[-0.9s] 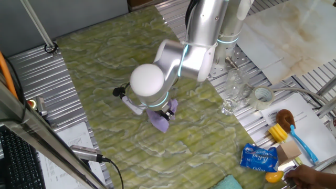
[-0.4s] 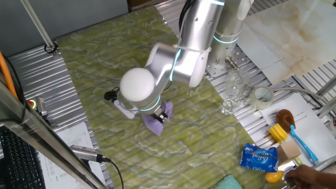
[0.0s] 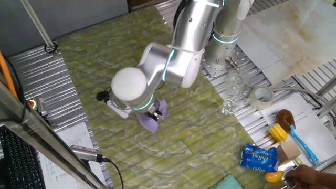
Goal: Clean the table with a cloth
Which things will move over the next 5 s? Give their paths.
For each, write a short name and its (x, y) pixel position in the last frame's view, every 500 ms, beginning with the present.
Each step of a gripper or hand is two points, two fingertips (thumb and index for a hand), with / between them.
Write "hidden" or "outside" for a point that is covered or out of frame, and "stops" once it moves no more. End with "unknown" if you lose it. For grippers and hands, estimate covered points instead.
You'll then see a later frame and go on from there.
purple cloth: (152, 113) (146, 109) (142, 102) (138, 95) (135, 89) (134, 85) (135, 85) (135, 86) (130, 79) (125, 77) (122, 75)
human hand on the left: outside outside outside (151, 93)/(133, 98) (143, 78)/(126, 84) (142, 75)/(123, 79) (143, 78)/(123, 77) (142, 76)/(124, 72) (138, 72)/(123, 68) (132, 67)/(117, 64) (129, 65)/(115, 62)
human hand on the right: (289, 184)/(285, 176) (289, 184)/(285, 176) (290, 186)/(288, 179) (290, 187)/(291, 182) outside outside outside outside outside outside outside
gripper: (153, 114)/(152, 113) (147, 108)/(146, 107) (144, 101)/(142, 100) (140, 95)/(138, 94) (137, 88)/(136, 87) (136, 83)/(135, 83) (136, 84)/(135, 83) (136, 84)/(135, 83) (130, 77)/(129, 76) (121, 75)/(120, 74) (122, 73)/(120, 72)

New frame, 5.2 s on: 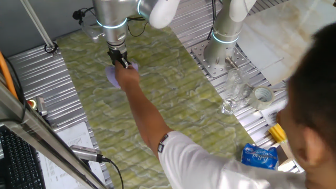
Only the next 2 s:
purple cloth: (121, 75) (120, 80) (120, 88) stops
human hand on the left: (130, 65)/(117, 61) outside outside (271, 178)/(264, 176) outside
gripper: (122, 73)/(120, 71) (122, 73)/(118, 69) (125, 69)/(112, 59) (125, 62)/(112, 51) (121, 57)/(116, 51)

